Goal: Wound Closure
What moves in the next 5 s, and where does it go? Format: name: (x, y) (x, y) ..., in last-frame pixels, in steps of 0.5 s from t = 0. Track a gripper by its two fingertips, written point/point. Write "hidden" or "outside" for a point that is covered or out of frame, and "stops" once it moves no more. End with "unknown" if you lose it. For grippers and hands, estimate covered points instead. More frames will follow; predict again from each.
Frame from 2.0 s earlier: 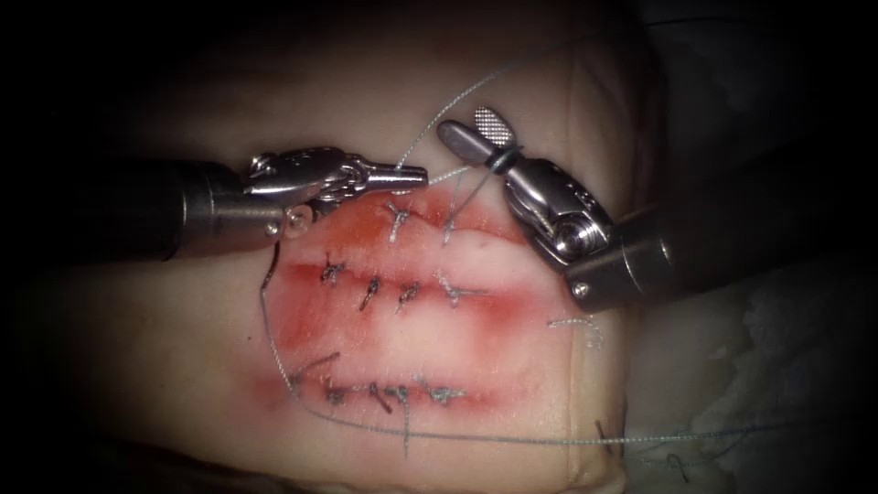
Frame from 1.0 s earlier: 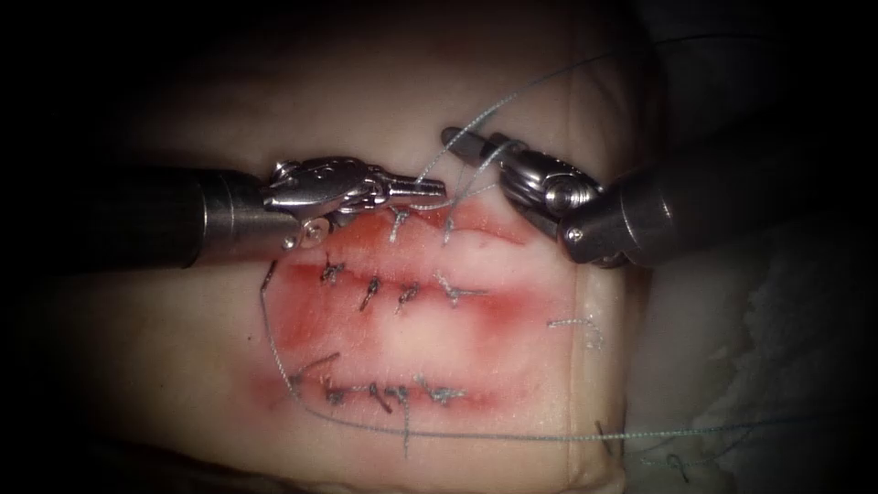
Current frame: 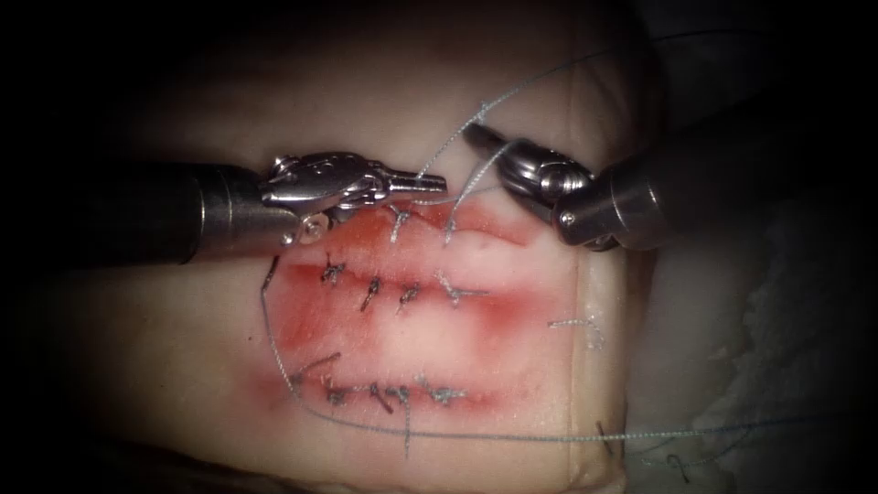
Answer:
long grey suture thread: (576, 279) (570, 264) (569, 255) (567, 251) (564, 248) (561, 247) (558, 247) (558, 247) (560, 248) stops
short grey suture tail: (475, 151) (474, 190) (457, 228) (448, 250) (441, 266) (435, 274) (429, 275) (426, 275) (429, 273) stops
left gripper: (446, 181)/(444, 191) (442, 101)/(443, 108) (483, 40)/(484, 47) outside outside outside outside outside outside outside outside
right gripper: (464, 132)/(472, 126) (460, 197)/(466, 189) (443, 240)/(449, 232) (431, 261)/(437, 253) (421, 278)/(428, 269) (413, 287)/(419, 278) (405, 290)/(412, 281) (417, 279)/(427, 266) (457, 245)/(475, 224) (498, 211)/(523, 181) (471, 189)/(500, 160)

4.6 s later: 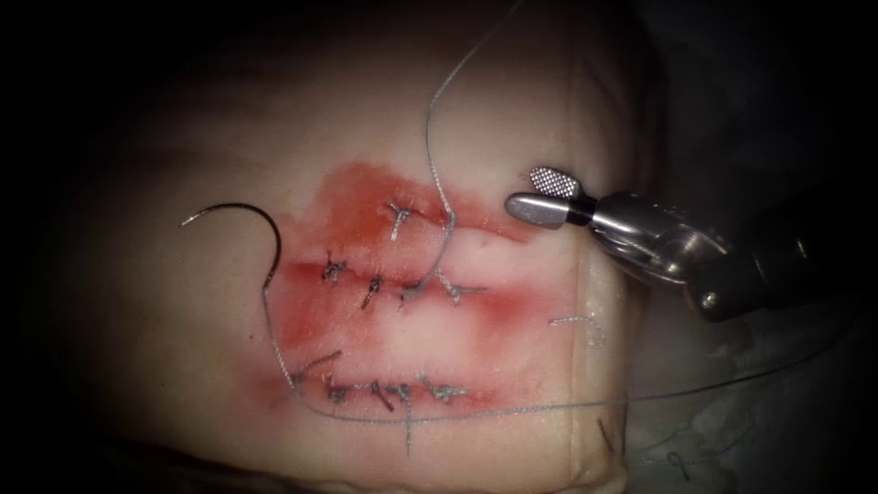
right gripper: (506, 204)/(532, 173) (463, 185)/(492, 157) (425, 171)/(456, 145) (407, 174)/(438, 148) (393, 179)/(422, 152) (389, 187)/(413, 155) (385, 195)/(404, 158) (384, 196)/(401, 159) (407, 183)/(423, 147) (435, 167)/(451, 131) (479, 164)/(493, 128)

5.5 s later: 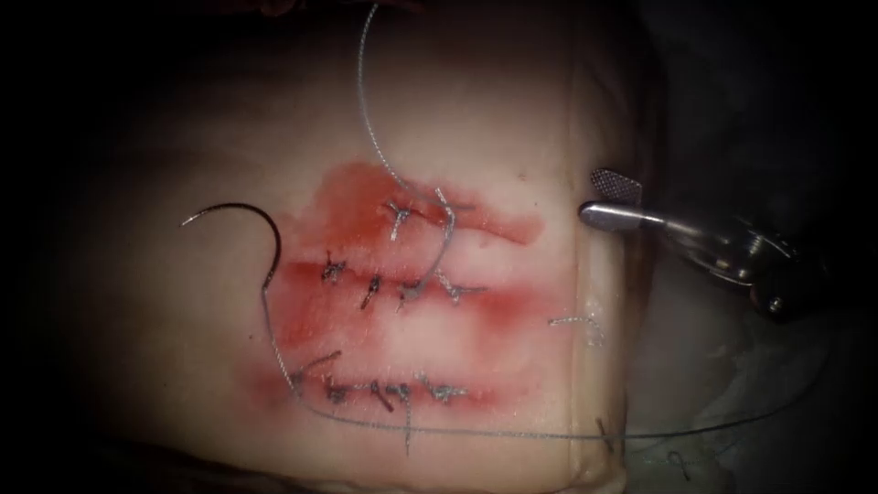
long grey suture thread: (542, 247) (514, 244) (494, 242) (505, 246) stops
short grey suture tail: (432, 270) (432, 270) (432, 270) (432, 270) (432, 270) (432, 270) (432, 270) (432, 270) (432, 270) (432, 215) (449, 174)
left gripper: (423, 3)/(420, 10) (340, 56)/(336, 62) (241, 82)/(236, 88) (191, 41)/(186, 56) (232, 97)/(229, 133) (299, 238)/(253, 316) (373, 243)/(335, 339) (418, 240)/(407, 303) (421, 274)/(417, 288) (443, 174)/(442, 187) (460, 144)/(460, 158)
right gripper: (580, 213)/(594, 176) (557, 240)/(572, 202) (545, 252)/(561, 211) (535, 266)/(553, 224) (530, 271)/(548, 230) (528, 271)/(548, 230) (527, 269)/(547, 229) (520, 272)/(540, 232) (510, 276)/(531, 237) (484, 265)/(506, 210) (447, 239)/(472, 187)

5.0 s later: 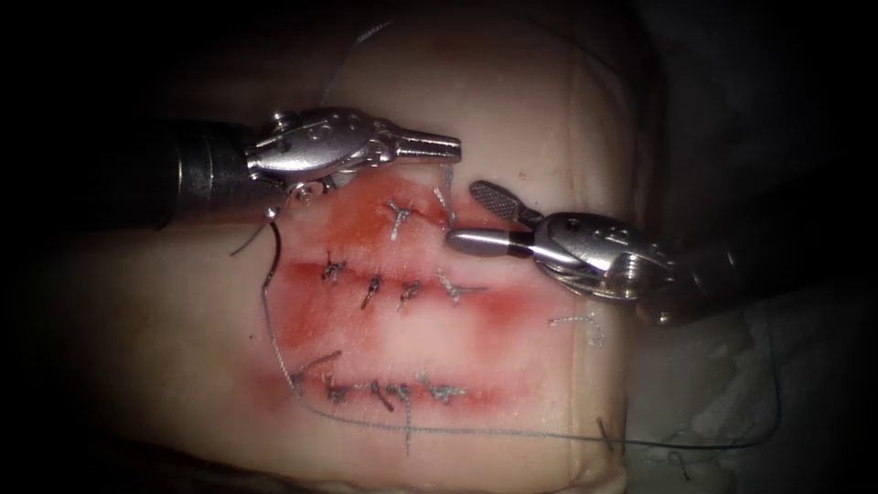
short grey suture tail: (449, 174) (456, 162) (456, 163) (457, 165) (456, 166) (456, 165) (431, 150) (313, 146) (237, 208) (162, 270) (137, 304)
left gripper: (460, 144)/(460, 158) (471, 133)/(471, 145) (472, 135)/(472, 147) (473, 136)/(473, 149) (473, 139)/(472, 151) (473, 140)/(471, 153) (441, 130)/(439, 143) (315, 116)/(309, 135) (255, 157)/(231, 205) (195, 197)/(152, 275) (183, 213)/(141, 288)
right gripper: (447, 239)/(472, 187) (428, 235)/(456, 184) (400, 222)/(430, 173) (377, 212)/(407, 166) (377, 208)/(398, 175) (377, 204)/(394, 177) (403, 198)/(433, 151) (516, 157)/(544, 108) (523, 160)/(552, 112) (531, 162)/(560, 116) (531, 166)/(562, 121)

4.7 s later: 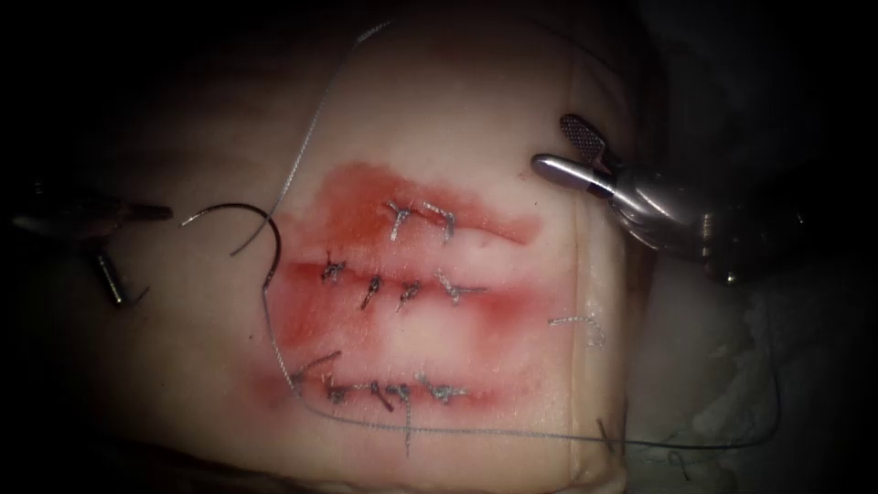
curved suture needle: (247, 231) (243, 231) (239, 231) (235, 231) (230, 217) (295, 302) (303, 246) (311, 191) (331, 173) (359, 188) (374, 201)
long grey suture thread: (508, 247) (506, 248) (504, 250) (502, 251) (508, 261) (542, 233) (562, 193) (582, 153) (597, 121) (607, 118) (613, 126)
short grey suture tail: (132, 295) (141, 309) (151, 323) (160, 338) stops
left gripper: (171, 213)/(121, 303) (190, 213)/(155, 277) (209, 214)/(188, 251) (228, 214)/(222, 225) (221, 231)/(217, 240) (289, 332)/(284, 343) (302, 275)/(297, 286) (315, 219)/(310, 229) (335, 204)/(331, 214) (362, 223)/(357, 234) (377, 237)/(373, 248)
right gripper: (534, 163)/(564, 118) (529, 168)/(560, 123) (525, 173)/(557, 128) (520, 178)/(553, 133) (525, 161)/(558, 117) (519, 151)/(554, 108) (509, 174)/(538, 122) (500, 197)/(521, 136) (422, 206)/(458, 150) (373, 170)/(434, 136) (373, 135)/(441, 114)

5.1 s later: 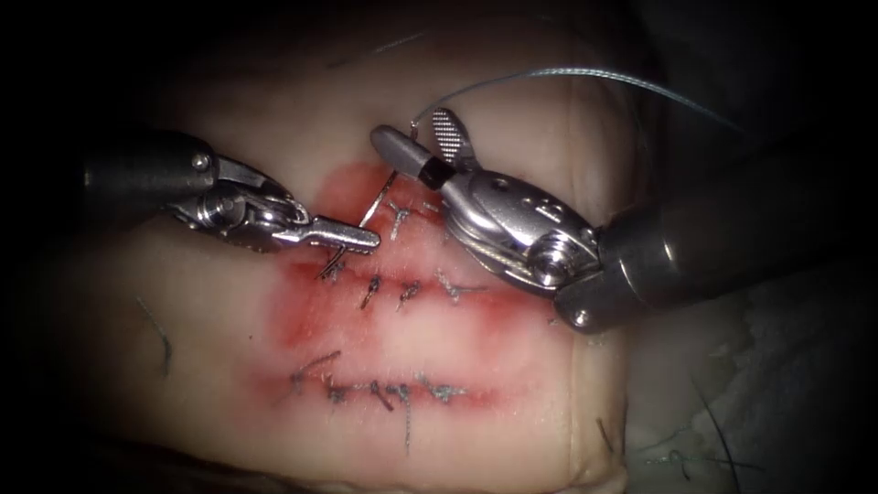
curved suture needle: (376, 203) (383, 204) (403, 201) (423, 197) (443, 193) (420, 196) (405, 200) (386, 207) (380, 200) (389, 209) (399, 218)
long grey suture thread: (613, 126) (617, 128) (623, 118) (628, 108) (634, 99) (627, 102) (620, 102) (620, 110) (604, 89) (607, 91) (610, 93)
left gripper: (379, 239)/(375, 250) (384, 243)/(380, 254) (379, 234)/(376, 244) (374, 226)/(372, 234) (369, 217)/(368, 224) (379, 211)/(377, 220) (406, 240)/(403, 248) (406, 232)/(403, 242) (398, 235)/(395, 246) (406, 246)/(403, 257) (414, 257)/(411, 269)
right gripper: (373, 132)/(440, 111) (359, 140)/(428, 115) (384, 133)/(433, 111) (409, 125)/(439, 107) (434, 118)/(444, 103) (405, 126)/(418, 111) (392, 126)/(407, 111) (380, 133)/(402, 115) (377, 143)/(436, 104) (380, 144)/(417, 115) (382, 145)/(398, 125)

